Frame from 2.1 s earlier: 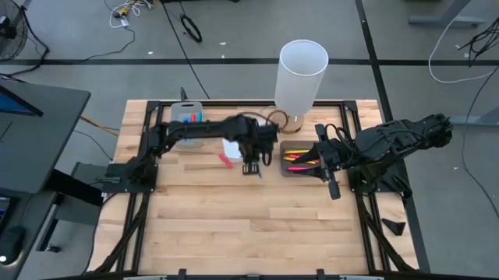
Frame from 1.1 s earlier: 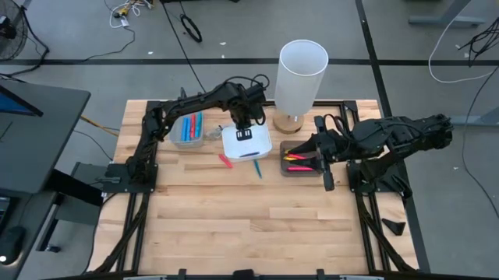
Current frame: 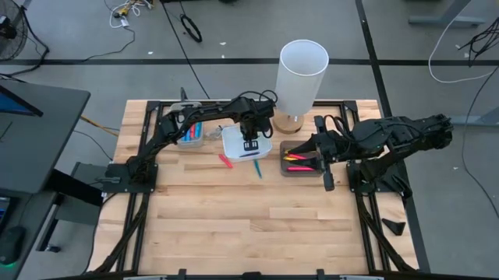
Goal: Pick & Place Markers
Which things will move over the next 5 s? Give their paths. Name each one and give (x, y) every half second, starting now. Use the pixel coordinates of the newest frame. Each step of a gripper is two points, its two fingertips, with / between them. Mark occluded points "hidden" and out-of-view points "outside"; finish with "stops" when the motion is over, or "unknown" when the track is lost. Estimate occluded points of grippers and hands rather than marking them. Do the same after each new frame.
robot's left gripper: (252, 137)/(252, 138) (251, 135)/(252, 141) (243, 135)/(245, 144) (233, 143)/(242, 150) (237, 154)/(248, 156) (249, 168)/(260, 166) (255, 168)/(266, 165) (253, 173)/(263, 170) (252, 175)/(262, 173) (255, 174)/(258, 173) (254, 181)/(256, 180)

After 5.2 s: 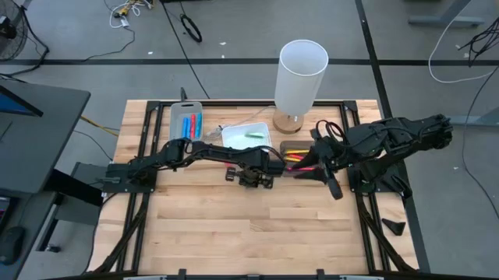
robot's left gripper: (246, 187)/(247, 187) (239, 196)/(239, 196) (234, 195)/(234, 195) (235, 196)/(237, 197) (225, 214)/(233, 215) (223, 225)/(231, 225) (226, 226)/(235, 226) (223, 229)/(232, 229) (223, 229)/(232, 229) (226, 231)/(235, 231) (227, 232)/(236, 233)
robot's right gripper: (293, 176)/(292, 169) (296, 183)/(293, 177) (294, 183)/(292, 177) (297, 173)/(296, 166) (298, 178)/(296, 170) (286, 187)/(279, 180) (259, 183)/(256, 174) (254, 182)/(252, 173) (248, 185)/(245, 176) stops

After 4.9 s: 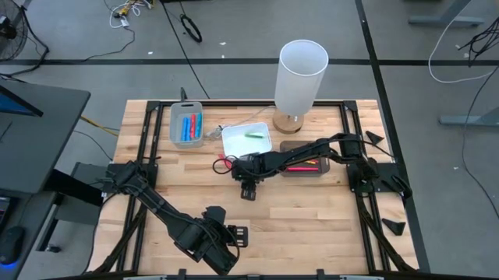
teal marker: hidden (248, 181) (259, 175) (274, 167) (282, 165) (290, 163) (291, 162) (296, 160) (292, 159) hidden hidden
robot's left gripper: (227, 232)/(236, 233) (227, 232)/(236, 233) (231, 223)/(239, 225) (247, 191)/(255, 196) (279, 165)/(286, 171) (290, 156)/(297, 164) (293, 157)/(295, 159) (298, 151)/(299, 153) (298, 151)/(299, 153) (272, 147)/(273, 149) (232, 144)/(232, 146)
robot's right gripper: (244, 185)/(246, 178) (247, 182)/(247, 181) (263, 180)/(263, 180) (278, 167)/(277, 167) (286, 166)/(286, 166) (295, 169)/(295, 168) (295, 168)/(295, 168) (304, 167)/(300, 162) (317, 151)/(313, 143) stops

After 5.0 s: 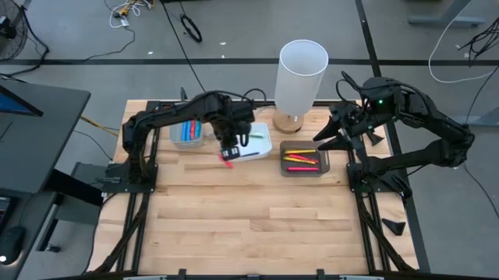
teal marker: hidden hidden (224, 143) (236, 139) (240, 143) (243, 148) stops
robot's left gripper: (232, 144)/(232, 146) (226, 147)/(226, 149) (227, 142)/(227, 144) (242, 137)/(242, 138) (242, 142)/(243, 144) (242, 137)/(244, 149) (246, 133)/(250, 144) (254, 129)/(257, 142) (242, 141)/(243, 154) (221, 153)/(220, 166) (215, 154)/(211, 167)
robot's right gripper: (317, 149)/(314, 141) (313, 141)/(311, 133) (313, 141)/(311, 133) (313, 142)/(312, 134) (315, 144)/(313, 136) (315, 144)/(313, 136) (314, 144)/(312, 136) (311, 144)/(309, 136) (307, 143)/(306, 136) (296, 147)/(296, 140) (290, 153)/(289, 146)

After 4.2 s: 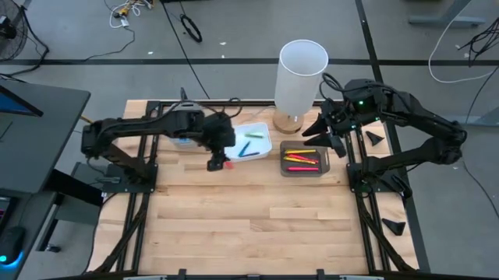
pink marker: (225, 161) (225, 161) (225, 161) (225, 161) (225, 161) (225, 162) (226, 163) (224, 167) (219, 170) hidden hidden
robot's left gripper: (230, 146)/(230, 160) (217, 155)/(215, 168) (215, 156)/(211, 168) (221, 154)/(217, 166) (226, 153)/(222, 164) (224, 158)/(220, 169) (222, 163)/(220, 168) (220, 168)/(219, 170) (215, 169)/(215, 169) (215, 167)/(215, 167) (217, 166)/(214, 171)
robot's right gripper: (304, 143)/(303, 136) (292, 151)/(291, 144) stops

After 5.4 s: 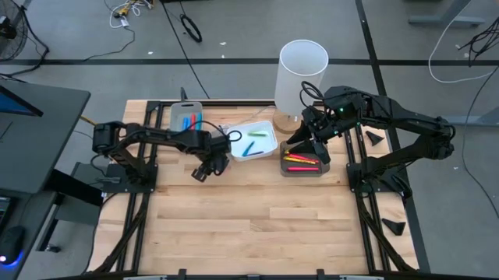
robot's left gripper: (220, 163)/(215, 171) (220, 163)/(215, 170) (219, 167)/(216, 171) (217, 171)/(216, 172) (215, 167)/(215, 168) (220, 159)/(220, 160) (229, 151)/(229, 152) (246, 139)/(246, 141) (250, 141)/(251, 142) (253, 141)/(253, 142) (252, 138)/(253, 146)

